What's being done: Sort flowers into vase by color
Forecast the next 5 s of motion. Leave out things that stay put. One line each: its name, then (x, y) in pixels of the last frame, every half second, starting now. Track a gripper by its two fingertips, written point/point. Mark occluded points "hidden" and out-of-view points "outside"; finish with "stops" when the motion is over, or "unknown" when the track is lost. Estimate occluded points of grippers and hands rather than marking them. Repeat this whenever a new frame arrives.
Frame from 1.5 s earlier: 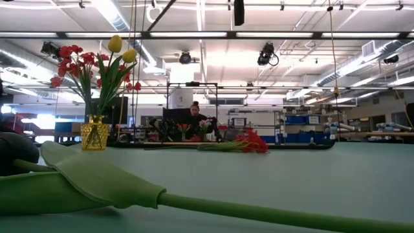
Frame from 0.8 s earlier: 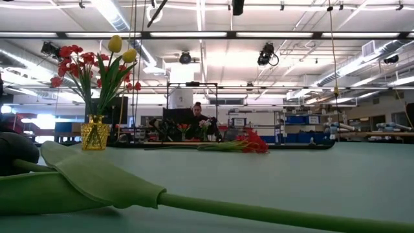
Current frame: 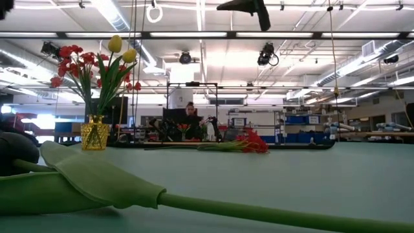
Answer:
robot's left gripper: outside outside outside outside outside outside outside outside outside outside (127, 10)/outside
robot's right gripper: outside/(216, 7) outside/(220, 8) outside/(221, 4) outside/(220, 0) outside outside outside (228, 37)/(239, 51) (229, 68)/(237, 77) (237, 85)/(241, 90) (237, 123)/(239, 124)

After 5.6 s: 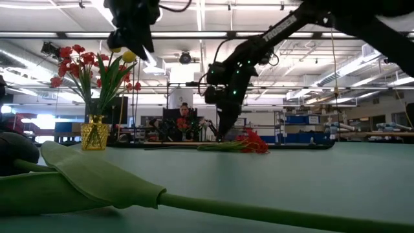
red flower bunch: (233, 144) (241, 116) (249, 88) (255, 63) (251, 52) (248, 41) (243, 28) (213, 12) hidden hidden hidden
robot's left gripper: (145, 59)/(151, 51) (147, 74)/(153, 69) (157, 71)/(160, 67) (185, 48)/(184, 47) (200, 47)/(194, 52) (200, 46)/(198, 48) (191, 49)/(191, 49) (205, 21)/(205, 21) outside outside outside
robot's right gripper: (219, 135)/(220, 135) (234, 155)/(234, 155) (253, 128)/(253, 129) (250, 63)/(250, 65) (245, 32)/(246, 34) (242, 24)/(243, 26) (237, 26)/(240, 39) outside outside outside outside

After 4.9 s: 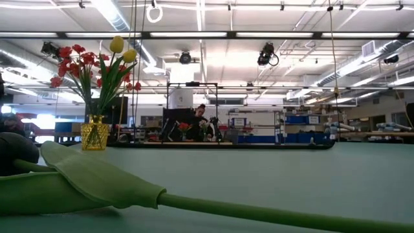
robot's right gripper: outside outside outside outside outside outside outside outside outside outside/(184, 15) outside/(183, 15)

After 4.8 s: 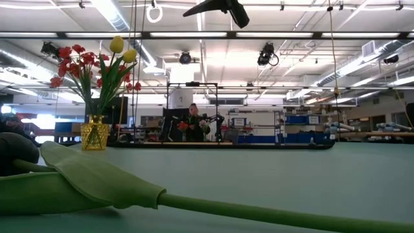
robot's right gripper: outside/(183, 15) outside/(182, 15) outside/(183, 18) outside/(173, 8) outside outside outside outside outside outside outside

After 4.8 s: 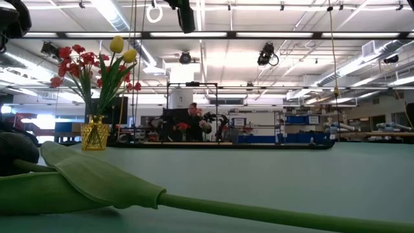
black tulip with green leaves: (113, 185) (113, 185) (113, 185) (113, 185) (113, 185) (113, 185) (113, 185) (112, 185) (109, 165) (120, 84) (171, 31)
robot's right gripper: outside outside outside outside outside outside/(148, 26) outside/(197, 28) (177, 169)/(172, 179) (177, 210)/(176, 209) (161, 86)/(161, 87) (161, 13)/(161, 13)

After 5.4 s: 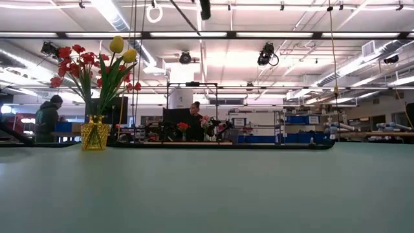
black tulip with green leaves: (182, 14) (175, 11) (168, 11) (170, 10) (170, 12) (154, 15) (74, 20) hidden hidden hidden hidden
robot's right gripper: outside outside outside outside outside outside (170, 29)/(176, 39) (168, 22)/(174, 33) (168, 24)/(174, 35) stops

